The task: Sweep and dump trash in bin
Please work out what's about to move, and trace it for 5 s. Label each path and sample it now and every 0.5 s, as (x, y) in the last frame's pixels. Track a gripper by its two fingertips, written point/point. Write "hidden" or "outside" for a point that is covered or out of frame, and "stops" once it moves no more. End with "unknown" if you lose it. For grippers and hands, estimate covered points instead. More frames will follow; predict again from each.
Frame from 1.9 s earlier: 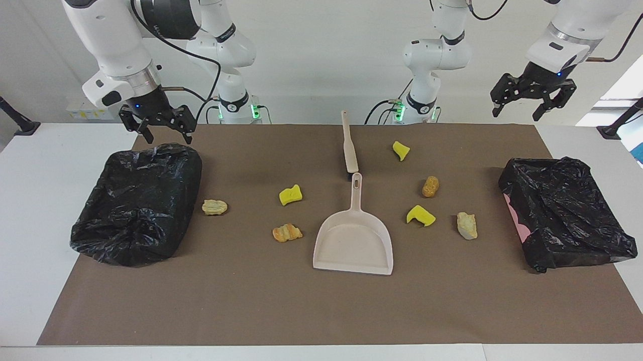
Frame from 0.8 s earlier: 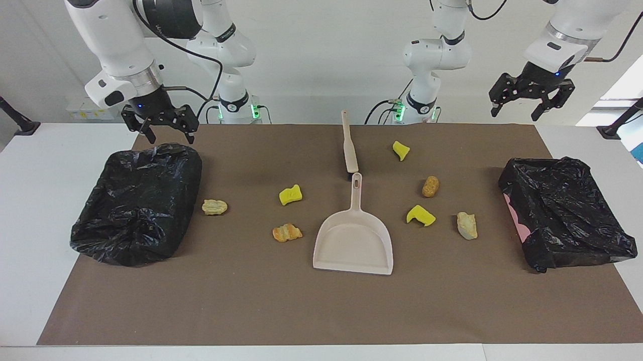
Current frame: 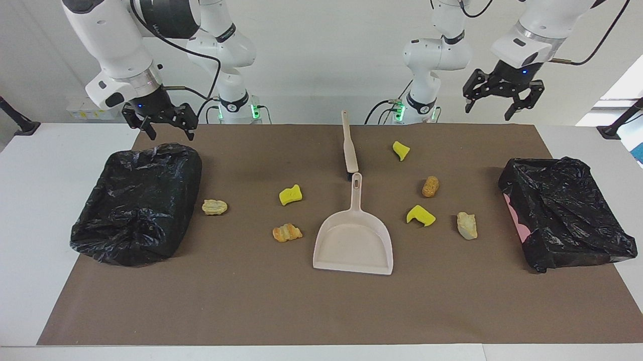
beige dustpan: (354, 235) (354, 235) (354, 235) (354, 235) (354, 235) (354, 235) (354, 235) (353, 237) (353, 238) (356, 233) (350, 207)
beige hand brush with black bristles: (350, 148) (350, 148) (350, 148) (350, 148) (350, 148) hidden hidden hidden hidden (412, 170) (470, 193)
robot's left gripper: (471, 111)/(508, 117) (420, 113)/(453, 121) (380, 121)/(409, 126) (356, 121)/(382, 126) (338, 121)/(362, 126) (336, 125)/(358, 128) (343, 129)/(351, 130) (345, 129)/(351, 129) (358, 130)/(365, 130) (404, 145)/(412, 145) (457, 164)/(465, 163)
robot's right gripper: (155, 138)/(190, 139) (162, 135)/(196, 135) (204, 158)/(238, 158) (262, 176)/(294, 177) (303, 187)/(333, 189) (338, 196)/(366, 199) (349, 199)/(365, 200) (350, 201)/(359, 202) (338, 201)/(347, 199) (323, 202)/(331, 197) (314, 190)/(318, 183)

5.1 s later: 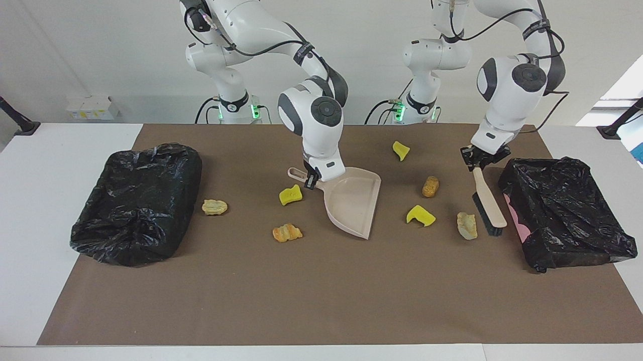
beige dustpan: (348, 200) (343, 192) (348, 189) (350, 189) (349, 189) (348, 189) (347, 188) (344, 186) stops
beige hand brush with black bristles: (485, 200) (505, 219) (473, 214) (437, 203) (412, 191) (392, 180) (419, 178) (442, 177) (443, 173) (410, 175) (380, 171)
yellow sponge scrap: (421, 215) (421, 215) (419, 214) (401, 209) (374, 197) (351, 185) (339, 181) (335, 180) stops
brown nugget: (430, 187) (430, 187) (430, 187) (429, 186) (428, 186) (427, 186) (427, 186) (427, 186) (427, 186) (401, 192) (370, 192)
pale ridged pastry: (466, 226) (466, 226) (456, 222) (423, 211) (394, 198) (370, 187) (357, 185) (352, 185) stops
robot's left gripper: (471, 170)/(479, 169) (491, 191)/(499, 191) (467, 187)/(475, 187) (436, 177)/(444, 179) (402, 164)/(409, 167) (386, 151)/(393, 153) (405, 149)/(413, 148) (438, 154)/(445, 152) (433, 150)/(440, 148) (398, 153)/(405, 152) (365, 147)/(372, 147)

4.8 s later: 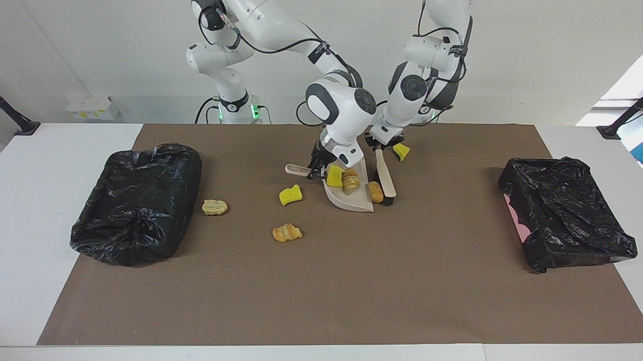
beige dustpan: (344, 182) (345, 182) (347, 182) (353, 180) (354, 178) (353, 175) (355, 173) (355, 175) (356, 176) (355, 182) (353, 187)
beige hand brush with black bristles: (384, 171) (372, 169) (391, 154) (407, 139) (412, 132) (409, 139) (404, 152) (387, 164) (375, 171) (381, 164) (386, 158)
yellow sponge scrap: (335, 176) (336, 176) (338, 176) (343, 175) (345, 173) (343, 171) (345, 169) (346, 166) (347, 164) (347, 169) (346, 173)
yellow sponge wedge: (401, 150) (401, 150) (401, 150) (401, 150) (401, 150) (400, 152) (397, 161) (380, 172) (367, 178) (369, 182) (370, 186)
brown nugget: (375, 192) (358, 194) (363, 197) (370, 194) (371, 191) (369, 189) (371, 187) (363, 186) (355, 183) (352, 188) (348, 194)
robot's left gripper: (374, 150)/(380, 150) (360, 146)/(366, 146) (374, 130)/(380, 128) (384, 116)/(390, 113) (385, 115)/(390, 110) (383, 122)/(388, 117) (377, 138)/(381, 135) (365, 151)/(370, 148) (356, 146)/(362, 145) (364, 135)/(370, 134) (371, 133)/(378, 132)
robot's right gripper: (310, 179)/(310, 171) (310, 179)/(311, 172) (313, 180)/(313, 173) (321, 181)/(320, 174) (321, 181)/(320, 174) (319, 178)/(317, 171) (321, 176)/(320, 169) (321, 176)/(320, 169) (323, 175)/(323, 168) (322, 180)/(322, 173) (319, 183)/(320, 176)

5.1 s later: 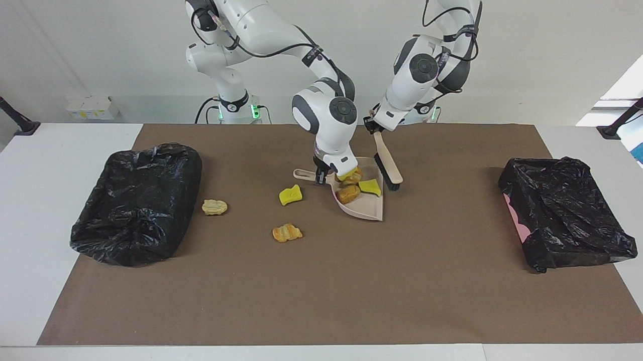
beige dustpan: (353, 188) (341, 189) (307, 189) (261, 193) (195, 195) (130, 188) (107, 176) (103, 166) (87, 159) (107, 162) (163, 172)
beige hand brush with black bristles: (386, 158) (383, 156) (369, 148) (358, 142) stops
yellow sponge scrap: (346, 173) (332, 174) (297, 175) (251, 178) (188, 178) (125, 165) (107, 153) (136, 147) (147, 160) hidden hidden
yellow sponge wedge: (370, 187) (357, 187) (323, 188) (280, 192) (216, 196) (152, 190) (132, 180) (155, 178) (162, 183) stops
brown nugget: (348, 195) (336, 198) (302, 201) (257, 206) (190, 208) (122, 196) (101, 184) (142, 196) (157, 204) stops
pale ridged pastry: (352, 178) (339, 180) (305, 180) (262, 182) (200, 183) (137, 173) (115, 164) (139, 162) (150, 174) hidden hidden
robot's left gripper: (371, 133)/(378, 131) (372, 130)/(379, 130) (359, 126)/(365, 125) (348, 123)/(354, 123) (344, 124)/(359, 122) (350, 141)/(374, 140) (394, 156)/(423, 157) (442, 144)/(476, 147) (481, 118)/(518, 122) stops
robot's right gripper: (318, 183)/(319, 176) (302, 192)/(302, 184) (266, 198)/(266, 189) (218, 201)/(219, 192) (151, 201)/(153, 191) (74, 180)/(80, 170) (47, 160)/(52, 150) (60, 144)/(65, 135) (30, 128)/(37, 120) (48, 136)/(55, 128) (114, 157)/(119, 149)

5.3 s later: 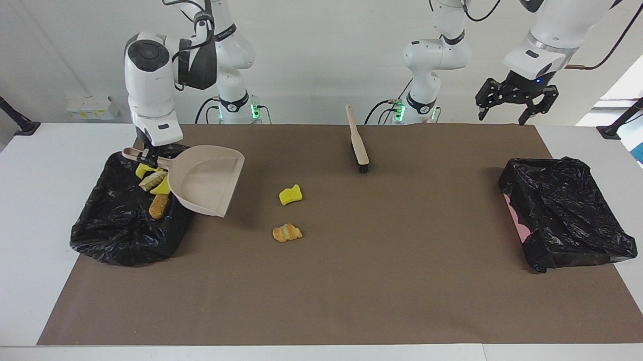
beige dustpan: (200, 178) (253, 197) (299, 206) (335, 211) (351, 228) stops
robot's left gripper: (483, 118)/(520, 122) (483, 118)/(520, 122) (483, 118)/(521, 122) (483, 118)/(521, 122) (483, 118)/(521, 122) (483, 118)/(521, 122) (483, 118)/(521, 122) (479, 117)/(517, 122) (444, 126)/(481, 134) (385, 159)/(416, 165) (346, 177)/(375, 181)
robot's right gripper: (155, 167)/(160, 159) (214, 176)/(220, 170) (270, 176)/(278, 172) (319, 178)/(328, 177) (343, 194)/(352, 193) (339, 187)/(363, 185) (343, 149)/(368, 145) (347, 126)/(370, 123) (340, 117)/(361, 113) (349, 121)/(358, 120) (348, 124)/(355, 123)

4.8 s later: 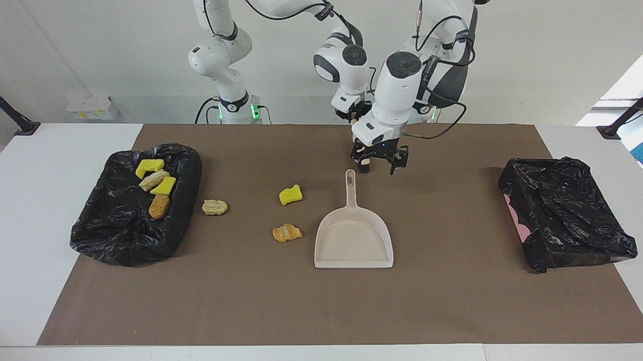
beige dustpan: (354, 231) (354, 231) (354, 231) (350, 232) (348, 231) (359, 216) (364, 201) (359, 194) stops
beige hand brush with black bristles: (358, 141) hidden (305, 149) (262, 167) (213, 181) (212, 192) (234, 198) (266, 200) (317, 185) (337, 175) (306, 202)
yellow sponge scrap: (290, 195) (290, 195) (290, 195) (290, 195) (290, 195) (290, 195) (290, 195) (290, 195) (323, 182) (339, 172) (338, 183)
small pale pastry: (214, 207) (214, 207) (214, 207) (214, 207) (214, 207) (214, 207) (233, 209) (265, 212) (316, 199) (356, 188) (361, 187)
orange striped croissant: (287, 233) (287, 233) (287, 233) (287, 233) (287, 233) (287, 233) (287, 233) (287, 233) (325, 230) stops
robot's left gripper: (361, 167)/(391, 173) (342, 187)/(370, 190) (343, 191)/(368, 193) (348, 192)/(357, 193) (357, 190)/(366, 193) (391, 173)/(399, 178) (399, 170)/(405, 177) (394, 168)/(399, 175) stops
robot's right gripper: (350, 122)/(357, 121) (338, 123)/(344, 123) (306, 121)/(313, 121) (267, 138)/(274, 140) (221, 152)/(228, 154) (216, 162)/(223, 164) (238, 171)/(245, 173) (264, 174)/(271, 174) (305, 160)/(312, 159) (324, 148)/(330, 145) (284, 175)/(291, 172)

